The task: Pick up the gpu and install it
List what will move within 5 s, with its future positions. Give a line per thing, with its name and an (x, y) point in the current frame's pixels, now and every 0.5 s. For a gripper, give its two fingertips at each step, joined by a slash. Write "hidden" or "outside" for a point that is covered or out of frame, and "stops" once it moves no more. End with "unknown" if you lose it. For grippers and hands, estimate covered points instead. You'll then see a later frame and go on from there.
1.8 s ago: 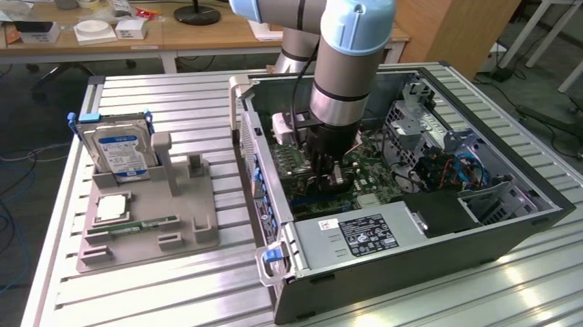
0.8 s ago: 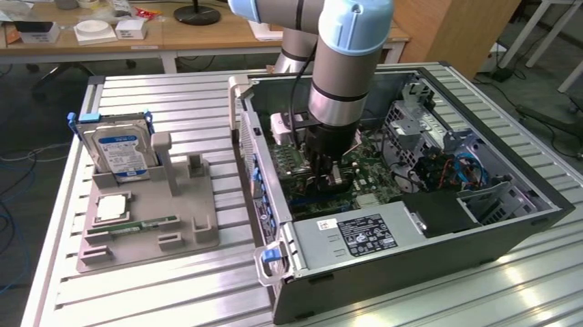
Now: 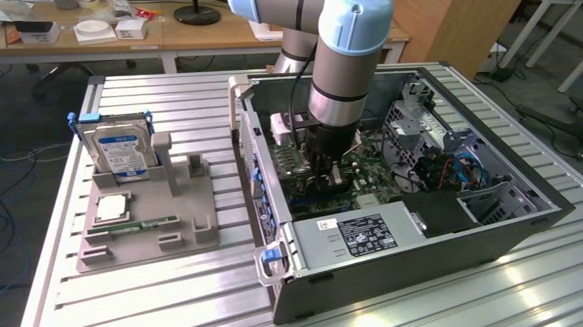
gripper: (314, 187)/(317, 194) (314, 187)/(317, 195) (314, 188)/(316, 195) (313, 188)/(316, 195) (313, 188)/(316, 195) (313, 186)/(317, 196) (313, 182)/(318, 195) (314, 179)/(319, 192) (315, 175)/(320, 188) (317, 170)/(322, 183) (317, 171)/(322, 181)

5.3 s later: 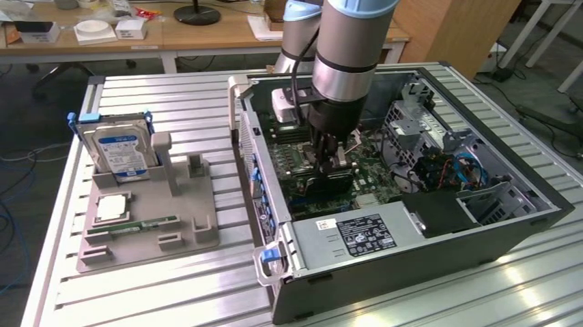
gripper: (319, 174)/(320, 178) (319, 176)/(319, 176) (319, 176)/(319, 176) (319, 176)/(319, 176) (319, 176)/(319, 176) (313, 177)/(313, 177) (307, 178)/(307, 178) (302, 179)/(302, 179) (301, 180)/(301, 180) (298, 181)/(298, 182) (296, 182)/(296, 182)

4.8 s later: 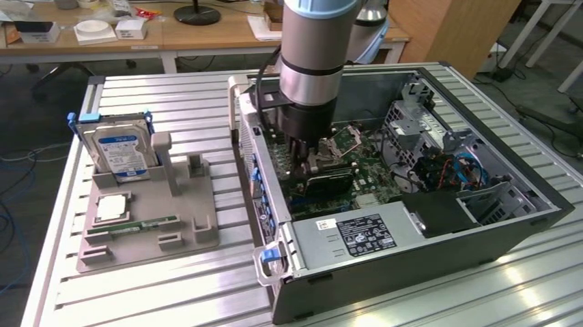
gripper: (296, 182)/(296, 182) (296, 181)/(296, 181) (296, 179)/(296, 179) (296, 178)/(296, 178) (295, 177)/(295, 177) (295, 176)/(295, 176) (294, 174)/(294, 174) (292, 171)/(292, 171) (287, 171)/(287, 171) stops

